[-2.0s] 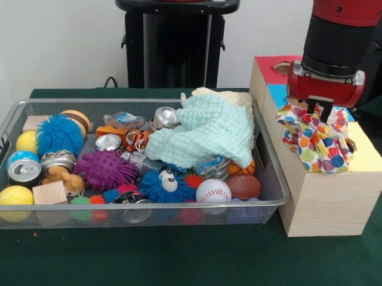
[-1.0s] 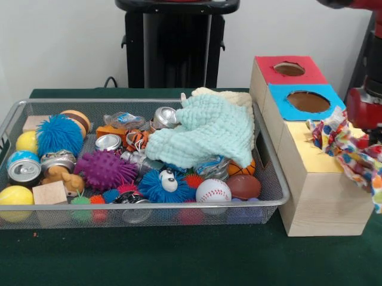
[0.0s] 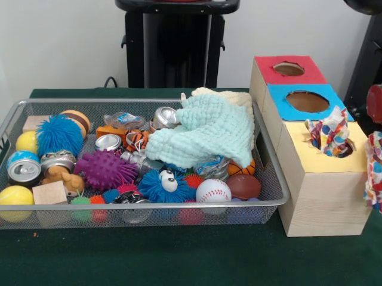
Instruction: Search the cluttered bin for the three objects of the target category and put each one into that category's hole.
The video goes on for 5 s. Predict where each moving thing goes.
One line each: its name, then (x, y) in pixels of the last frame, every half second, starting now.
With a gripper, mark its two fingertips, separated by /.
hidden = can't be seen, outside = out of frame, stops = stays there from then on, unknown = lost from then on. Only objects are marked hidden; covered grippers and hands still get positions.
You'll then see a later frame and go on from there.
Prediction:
polka-dot tissue paper: (375, 170) (366, 142) (339, 139) (303, 159) (301, 148) (314, 136) (325, 109) (337, 70) (299, 63) (318, 80) (339, 117)
black two-finger gripper: outside (358, 127)/(368, 129) (315, 114)/(326, 116) (297, 114)/(309, 116) (309, 88)/(320, 90) (340, 69)/(352, 71) (356, 36)/(369, 39) outside outside (332, 29)/(345, 31) (347, 71)/(359, 73)

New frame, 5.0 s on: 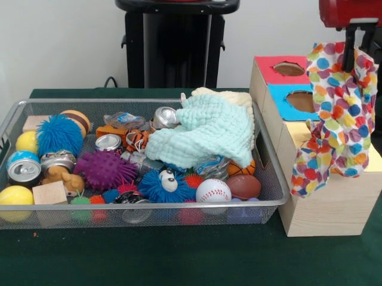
polka-dot tissue paper: (339, 117) (339, 119) (330, 121) (328, 130) (337, 132) (352, 139) (373, 156) (346, 173) (308, 171) (309, 170) (313, 168)
black two-finger gripper: (347, 71)/(359, 73) (344, 75)/(357, 76) (326, 86)/(338, 88) (311, 112)/(323, 113) (317, 121)/(328, 122) (362, 114)/(372, 116) outside (338, 135)/(350, 138) (305, 125)/(318, 127) (315, 122)/(327, 124) (331, 121)/(343, 122)

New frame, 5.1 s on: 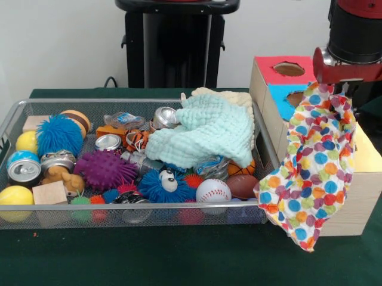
polka-dot tissue paper: (313, 168) (311, 171) (315, 173) (312, 172) (308, 176) (292, 189) (276, 192) (281, 178) (285, 177) (294, 176) (291, 175)
black two-finger gripper: (334, 120)/(346, 122) (362, 146)/(372, 146) (378, 153)/(381, 154) outside (370, 154)/(375, 156) (332, 157)/(343, 159) (306, 146)/(317, 147) (297, 133)/(308, 133) (306, 134)/(318, 135) (328, 144)/(339, 143) (331, 150)/(342, 150)

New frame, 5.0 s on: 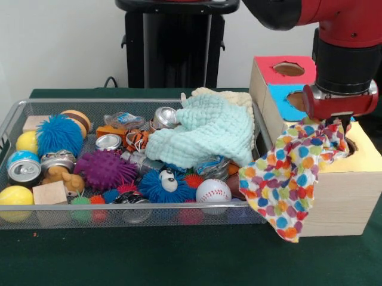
polka-dot tissue paper: (291, 175) (302, 173) (303, 174) (304, 176) (303, 176) (300, 176) (296, 175) stops
black two-finger gripper: (331, 150)/(342, 150) (333, 169)/(344, 169) (339, 172)/(350, 171) (339, 173)/(350, 173) (336, 171)/(347, 170) (322, 162)/(337, 162) (318, 150)/(338, 150) (318, 137)/(343, 138) (310, 126)/(340, 126) (303, 111)/(335, 110) (292, 86)/(327, 87)

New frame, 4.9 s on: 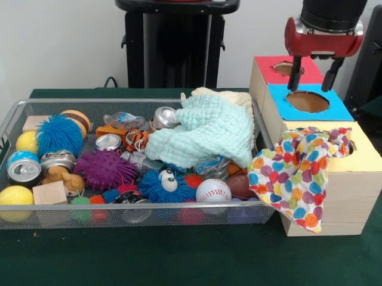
polka-dot tissue paper: (295, 175) (295, 175) (295, 175) (295, 175) (295, 175) (295, 175) (295, 175) (294, 175) (291, 176) (284, 165) (297, 157)
black two-finger gripper: (292, 90)/(326, 91) (294, 69)/(332, 70) (343, 78)/(356, 79) (352, 110)/(366, 110) (315, 167)/(329, 167) (285, 198)/(299, 198) (291, 183)/(304, 182) (305, 149)/(317, 148) (303, 153)/(314, 153) (300, 155)/(310, 154) (316, 150)/(326, 148)

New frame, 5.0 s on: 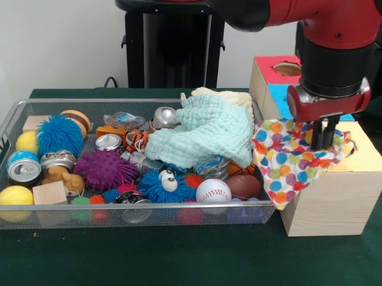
polka-dot tissue paper: (297, 157) (360, 138) (360, 151) stops
black two-finger gripper: (316, 150)/(326, 148) outside outside (376, 161)/(381, 158) (372, 155)/(381, 153) (370, 129)/(380, 128) (372, 108)/(381, 107) outside outside (363, 141)/(375, 142) (327, 164)/(342, 164)

